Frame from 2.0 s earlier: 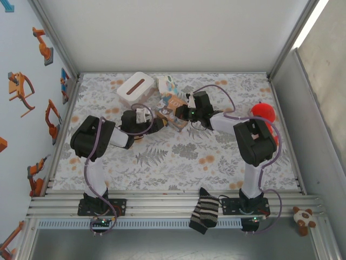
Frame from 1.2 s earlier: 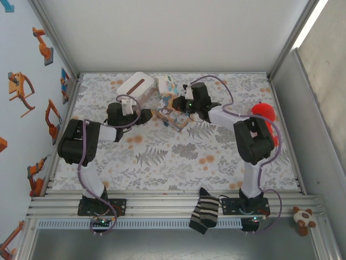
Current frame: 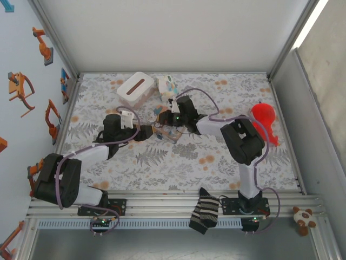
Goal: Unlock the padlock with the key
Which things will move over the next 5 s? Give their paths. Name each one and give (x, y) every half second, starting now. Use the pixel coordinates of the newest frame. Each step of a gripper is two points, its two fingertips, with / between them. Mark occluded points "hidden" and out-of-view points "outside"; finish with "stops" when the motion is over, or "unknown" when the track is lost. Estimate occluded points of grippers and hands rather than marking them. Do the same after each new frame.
robot's left gripper: (145, 127)/(154, 129) (145, 142)/(154, 144) (151, 144)/(157, 145) (153, 140)/(159, 141) (155, 138)/(160, 140) (158, 138)/(162, 140) (161, 139)/(165, 141) stops

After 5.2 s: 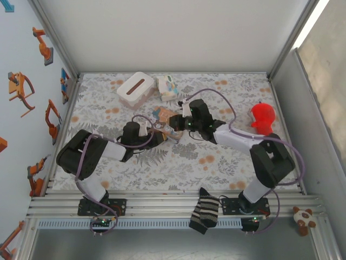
robot's right gripper: (168, 121)/(168, 121) (178, 151)/(178, 151) (176, 149)/(176, 149) (174, 149)/(174, 149) (172, 146)/(172, 146) (173, 145)/(173, 145) (172, 144)/(172, 144) (172, 144)/(172, 144) (171, 143)/(171, 143) (170, 141)/(170, 141) (170, 140)/(170, 140)

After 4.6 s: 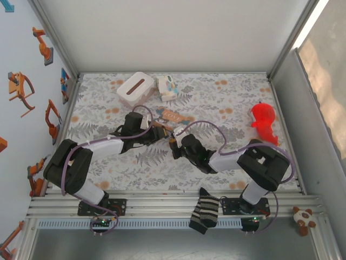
orange LOVE tin box: (172, 121) (171, 120) (171, 119) (171, 119) (171, 118) (170, 118) (168, 119) (166, 121) stops
small blue padlock with key: (167, 136) (167, 135) (167, 135) (167, 135) (168, 137) (167, 136) (165, 136) (162, 138) stops
robot's left gripper: (164, 136)/(167, 135) (164, 135)/(166, 134) (164, 135)/(167, 133) (165, 134)/(167, 133) (166, 137)/(169, 136) (161, 140)/(168, 136) (144, 138)/(149, 132) (145, 141)/(148, 135) (150, 142)/(153, 136) (156, 142)/(158, 138) (160, 141)/(161, 137)
robot's right gripper: (170, 141)/(170, 141) (169, 140)/(169, 140) (169, 138)/(169, 138) (169, 138)/(169, 137) (170, 140)/(170, 140) (170, 139)/(170, 139) (168, 140)/(168, 140) (164, 142)/(164, 142) stops

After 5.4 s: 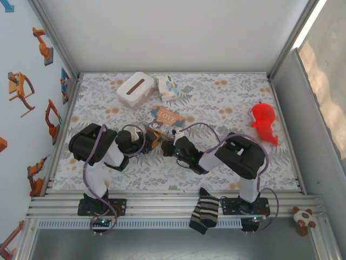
robot's right gripper: (162, 142)/(162, 142) (162, 139)/(166, 139) (168, 136)/(176, 130) (176, 147)/(180, 136) (171, 151)/(173, 141) (162, 149)/(164, 141) (160, 144)/(162, 138) (160, 143)/(161, 139) (160, 141)/(161, 138) (160, 139)/(160, 139) (161, 137)/(161, 137)

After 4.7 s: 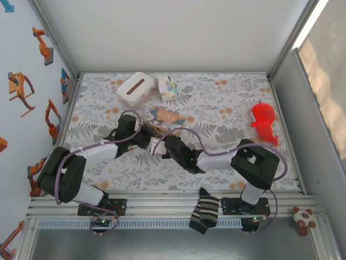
orange LOVE tin box: (165, 122) (164, 121) (165, 121) (167, 121) (168, 121) (169, 121) (171, 120) (174, 120) stops
small blue padlock with key: (158, 136) hidden (160, 136) (162, 138) (164, 138) (166, 138) (171, 139) (176, 140) stops
robot's left gripper: (159, 135)/(159, 134) (159, 134)/(160, 133) (160, 134)/(160, 133) (161, 138)/(161, 137) (163, 139)/(164, 138) (161, 139)/(164, 135) (142, 136)/(148, 128) (137, 139)/(144, 132) (134, 139)/(141, 131) (135, 133)/(144, 124) (149, 128)/(158, 121)
robot's right gripper: (161, 138)/(161, 138) (161, 137)/(161, 137) (161, 137)/(161, 137) (163, 141)/(163, 141) (165, 143)/(165, 143) (166, 143)/(166, 143) (171, 144)/(171, 144) (176, 145)/(176, 145) (178, 147)/(181, 148) (183, 139)/(191, 141) (179, 132)/(188, 136)

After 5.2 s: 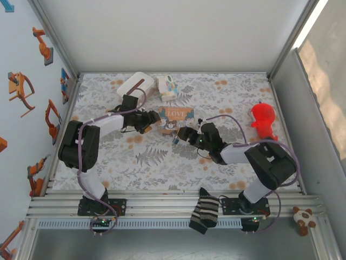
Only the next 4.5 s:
robot's left gripper: (152, 128)/(160, 121) (156, 130)/(164, 125) (155, 130)/(164, 125) (155, 130)/(164, 125) (155, 130)/(163, 125) (154, 130)/(163, 125) (154, 130)/(163, 125) (154, 130)/(163, 125) (153, 130)/(162, 126) (153, 134)/(162, 129)
robot's right gripper: (179, 131)/(187, 136) (184, 126)/(192, 130) (181, 134)/(188, 136) (176, 133)/(183, 135) (174, 131)/(179, 132) (175, 132)/(179, 133) (175, 134)/(178, 135) (178, 134)/(179, 134) (179, 134)/(179, 134) (182, 131)/(182, 131)

